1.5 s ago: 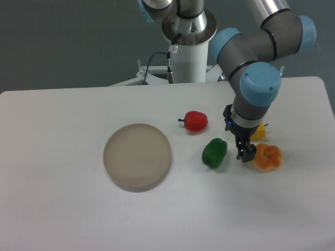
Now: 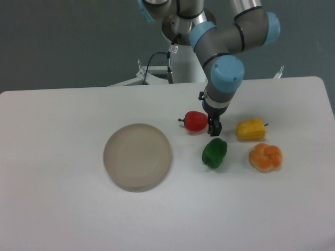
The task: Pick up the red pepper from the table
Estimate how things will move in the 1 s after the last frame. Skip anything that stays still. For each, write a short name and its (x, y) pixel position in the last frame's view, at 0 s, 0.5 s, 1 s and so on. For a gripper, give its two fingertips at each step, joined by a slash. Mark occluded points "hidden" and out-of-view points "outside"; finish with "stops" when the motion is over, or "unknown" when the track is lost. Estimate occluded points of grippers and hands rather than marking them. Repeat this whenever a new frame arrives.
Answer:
robot gripper: (214, 135)/(208, 115) (198, 134)/(194, 113) (196, 134)/(195, 117)

